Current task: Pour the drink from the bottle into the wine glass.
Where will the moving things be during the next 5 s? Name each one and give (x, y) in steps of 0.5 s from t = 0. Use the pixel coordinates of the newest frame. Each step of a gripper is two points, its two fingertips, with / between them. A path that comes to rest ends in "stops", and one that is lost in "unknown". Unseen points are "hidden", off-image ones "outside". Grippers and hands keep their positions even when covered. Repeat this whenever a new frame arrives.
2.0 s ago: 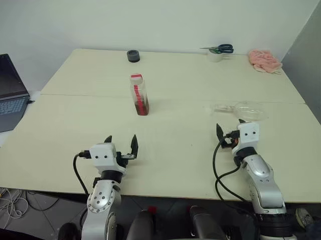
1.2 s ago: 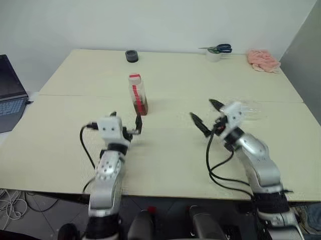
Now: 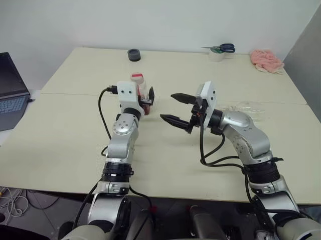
clear drink bottle with red stripe: (139, 96) (139, 96) (142, 94) (154, 107) (165, 111) (165, 111) (174, 116) (172, 114) (174, 112) stops
white bottle cap with red stripe: (136, 78) (136, 78) (140, 76) (152, 88) (164, 93) (165, 93) (173, 98) (170, 95) (172, 94) stops
left gripper: (129, 87)/(152, 86) (131, 84)/(153, 83) (133, 83)/(150, 83) (146, 94)/(162, 98) (156, 100)/(171, 109) (156, 99)/(172, 106) (168, 103)/(183, 111) (164, 102)/(179, 111) (165, 101)/(180, 109) (166, 100)/(180, 109) (168, 101)/(182, 110)
right gripper: (160, 115)/(171, 95) (157, 115)/(169, 95) (164, 107)/(177, 87) (160, 95)/(175, 78) (151, 99)/(166, 85) (154, 93)/(164, 86) (164, 104)/(167, 91) (156, 103)/(168, 80) (160, 94)/(180, 83) (164, 96)/(179, 88) (166, 100)/(175, 89)

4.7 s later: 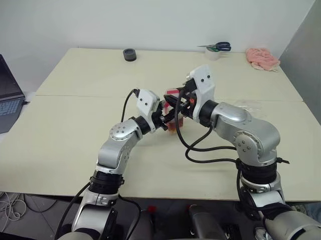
clear drink bottle with red stripe: (174, 112) (176, 113) (177, 113) (178, 111) (179, 112) (181, 115) (182, 119) (183, 121) (181, 118) (182, 118) (184, 119)
white bottle cap with red stripe: (173, 94) (175, 95) (177, 95) (177, 92) (179, 94) (181, 96) (183, 100) (183, 101) (181, 98) (183, 98) (184, 98)
left gripper: (166, 100)/(180, 109) (169, 101)/(183, 110) (171, 101)/(185, 110) (170, 99)/(186, 107) (172, 100)/(186, 110) (174, 102)/(189, 112) (176, 105)/(191, 115) (177, 107)/(192, 117) (175, 104)/(189, 115) (177, 105)/(191, 115) (178, 106)/(192, 116)
right gripper: (164, 95)/(176, 89) (168, 102)/(174, 89) (169, 104)/(174, 85) (163, 92)/(178, 75) (168, 94)/(186, 82) (172, 97)/(186, 87) (175, 102)/(182, 92) (178, 107)/(180, 94) (175, 107)/(181, 89) (171, 102)/(182, 85) (167, 98)/(183, 82)

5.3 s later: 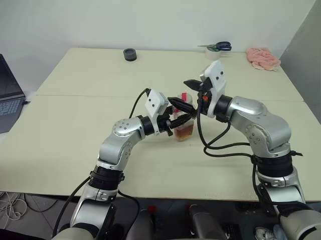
clear drink bottle with red stripe: (184, 119) (182, 119) (181, 118) (181, 118) (179, 118) (180, 120) (175, 115) (140, 97) (120, 97) (117, 97) (117, 97)
white bottle cap with red stripe: (184, 98) (183, 99) (182, 98) (182, 100) (190, 99) (231, 112) (240, 142) hidden hidden hidden (244, 143)
left gripper: (178, 106)/(192, 116) (176, 104)/(192, 114) (175, 104)/(189, 115) (175, 104)/(189, 115) (174, 104)/(189, 114) (174, 106)/(189, 116) (168, 101)/(184, 110) (131, 86)/(147, 90) (109, 86)/(126, 88) (104, 92)/(125, 94) (112, 123)/(132, 128)
right gripper: (168, 98)/(184, 82) (177, 102)/(192, 84) (175, 106)/(189, 86) (170, 104)/(181, 91) (181, 100)/(190, 92) (222, 111)/(235, 107) (216, 135)/(234, 129) (169, 123)/(183, 107) (151, 112)/(166, 96) (150, 109)/(165, 94) (188, 108)/(205, 101)

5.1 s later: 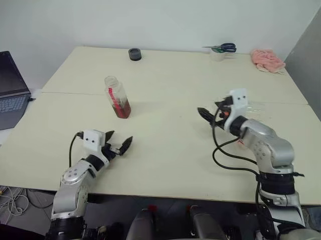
clear drink bottle with red stripe: (117, 97) (113, 99) (111, 99) (110, 100) (109, 100) (107, 100) (108, 100) (108, 100) (112, 99) stops
white bottle cap with red stripe: (244, 143) hidden hidden hidden hidden (238, 142) (237, 141) (236, 140) hidden (241, 143) (241, 143)
clear wine glass: (241, 110) (236, 109) (235, 108) (234, 107) (234, 106) (191, 93) (169, 98) (170, 101) (173, 103) stops
left gripper: (114, 130)/(133, 136) (160, 121)/(173, 137) (165, 117)/(178, 135) (162, 117)/(175, 134) (160, 117)/(173, 134) (145, 120)/(160, 134) (132, 123)/(149, 135) (122, 125)/(140, 136) (101, 119)/(122, 126) (92, 104)/(114, 111) (93, 95)/(116, 102)
right gripper: (197, 108)/(215, 103) (212, 105)/(233, 106) (216, 96)/(238, 102) (222, 96)/(239, 101) (224, 97)/(234, 95) (182, 97)/(191, 98) (161, 109)/(173, 105) (161, 116)/(178, 108) (178, 120)/(191, 105) (171, 82)/(181, 58) (167, 82)/(178, 59)

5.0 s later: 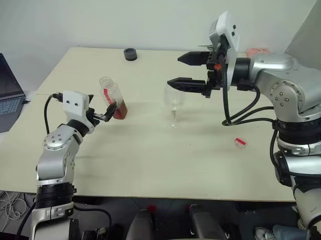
clear drink bottle with red stripe: (113, 98) (113, 98) (114, 97) (116, 95) (152, 71) (156, 69) (157, 67) (155, 65) (156, 63) (155, 59) (155, 56)
left gripper: (93, 95)/(116, 102) (98, 90)/(120, 96) (101, 87)/(121, 92) (106, 85)/(122, 88) (152, 59)/(164, 71) (163, 57)/(169, 73) (167, 56)/(169, 72) (167, 58)/(166, 74) (168, 57)/(166, 73) (168, 54)/(165, 70) (168, 52)/(164, 67)
right gripper: (167, 82)/(178, 59) (166, 80)/(178, 59) (173, 83)/(186, 63) (185, 89)/(198, 70) (206, 119)/(221, 103) (204, 121)/(220, 106) (201, 117)/(217, 102) (202, 113)/(218, 98) (202, 112)/(219, 97) stops

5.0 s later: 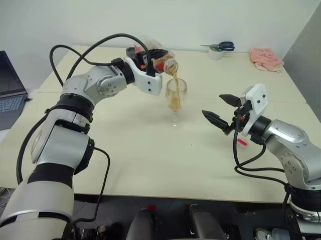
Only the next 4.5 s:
clear drink bottle with red stripe: (155, 56) (154, 56) (154, 55) (155, 54) (155, 53) (153, 56) (132, 72) (112, 89) (107, 91) (109, 91)
left gripper: (168, 52)/(164, 67) (168, 53)/(163, 67) (167, 53)/(163, 67) (168, 52)/(164, 66) (169, 51)/(164, 65) (163, 52)/(161, 66) (132, 65)/(140, 73) (101, 79)/(118, 81) (92, 94)/(115, 95) (92, 107)/(115, 109)
right gripper: (202, 110)/(219, 95) (202, 110)/(219, 95) (200, 111)/(217, 95) (199, 112)/(216, 95) (199, 112)/(216, 96) (194, 111)/(211, 94) (173, 103)/(189, 85) (152, 96)/(168, 75) (154, 93)/(169, 72) (161, 92)/(176, 70)

